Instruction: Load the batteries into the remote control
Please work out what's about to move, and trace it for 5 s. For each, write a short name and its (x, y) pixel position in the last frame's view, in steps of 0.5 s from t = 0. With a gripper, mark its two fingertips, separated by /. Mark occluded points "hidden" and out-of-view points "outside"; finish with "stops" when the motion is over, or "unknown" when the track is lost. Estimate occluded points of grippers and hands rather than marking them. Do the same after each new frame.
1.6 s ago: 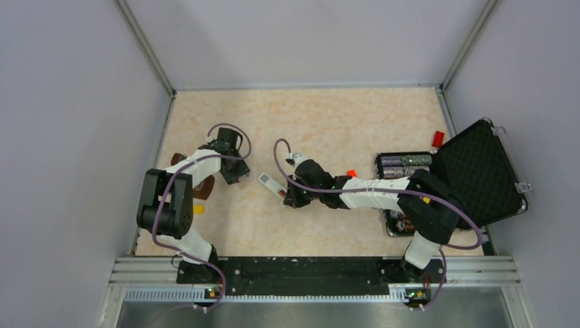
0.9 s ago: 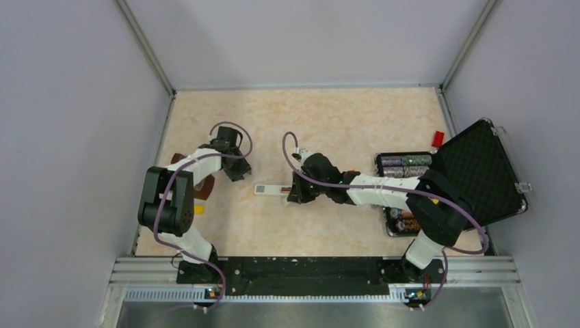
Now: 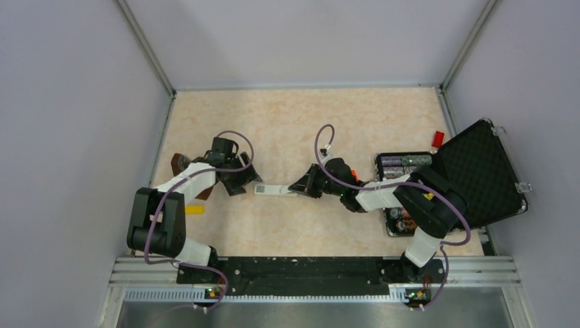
robot's left gripper: (246, 191)/(261, 180) (251, 196)/(264, 181) (254, 199)/(266, 180) (261, 198)/(272, 180) (271, 196)/(275, 188) (276, 196)/(278, 191) stops
robot's right gripper: (289, 187)/(290, 188) (289, 184)/(289, 184) (290, 187)/(290, 187) (291, 188)/(291, 188) (291, 187)/(291, 188) (290, 188)/(292, 189) (290, 189)/(292, 190) (287, 190)/(288, 192) (281, 189)/(285, 194) (291, 199)/(296, 203) (295, 197)/(301, 201)

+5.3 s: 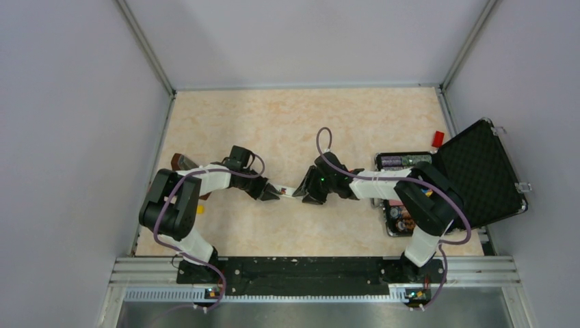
robot's left gripper: (278, 197)/(280, 195) (278, 197)/(280, 195) (278, 196)/(279, 195) (270, 192)/(271, 189) stops
robot's right gripper: (294, 194)/(302, 199) (295, 193)/(303, 198) (297, 194)/(302, 197) (295, 192)/(300, 195) (292, 191)/(300, 197) (291, 193)/(298, 198) (291, 195)/(296, 199) (289, 196)/(293, 199) (289, 196)/(293, 199) (285, 197)/(291, 201) (281, 201)/(286, 206)

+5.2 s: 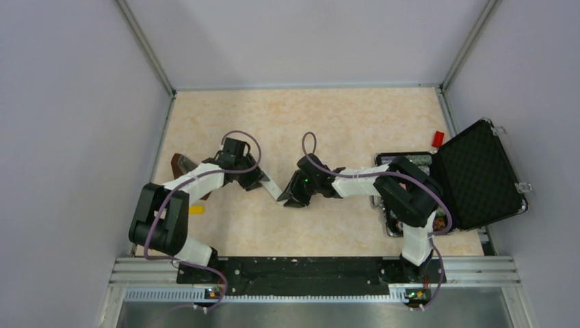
robot's left gripper: (262, 185)/(268, 179) (254, 166)/(268, 164) (255, 174)/(266, 172) (255, 173)/(266, 171) (258, 171)/(267, 170) (252, 178)/(259, 176) (250, 189)/(257, 186) (250, 194)/(258, 190) (249, 200)/(262, 195) stops
robot's right gripper: (279, 200)/(285, 204) (279, 199)/(284, 203) (279, 199)/(284, 203) (279, 199)/(284, 203) (279, 198)/(285, 203) (281, 197)/(288, 201) (287, 189)/(295, 193) (291, 189)/(303, 193) (290, 186)/(303, 186) (286, 181)/(299, 180) (284, 183)/(293, 182)

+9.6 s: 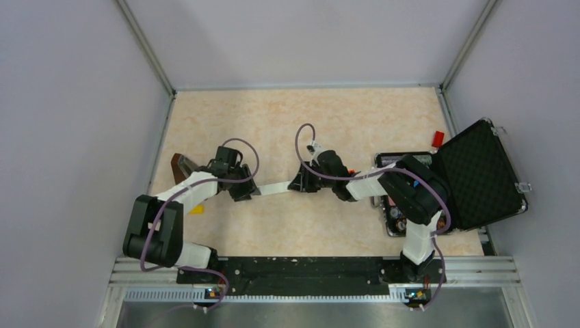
white remote control: (273, 188) (271, 183) (270, 182) (271, 181) (268, 179) (262, 174) (258, 163) (257, 144) (255, 132) (253, 127) (253, 125)
robot's left gripper: (252, 197)/(260, 193) (252, 173)/(267, 167) (235, 171)/(249, 161) (233, 179)/(246, 167) (250, 184)/(261, 173) (255, 173)/(263, 163) (262, 162)/(264, 159) (262, 143)/(263, 140) (260, 128)/(260, 125) (259, 123)/(258, 120) (259, 122)/(258, 119)
robot's right gripper: (288, 188)/(292, 187) (284, 192)/(297, 188) (272, 197)/(285, 186) (282, 195)/(290, 189) (279, 194)/(285, 190) (268, 186)/(274, 182) (265, 178)/(271, 175) (263, 155)/(279, 153) (264, 136)/(275, 143) (260, 134)/(264, 139) (261, 137)/(262, 140)

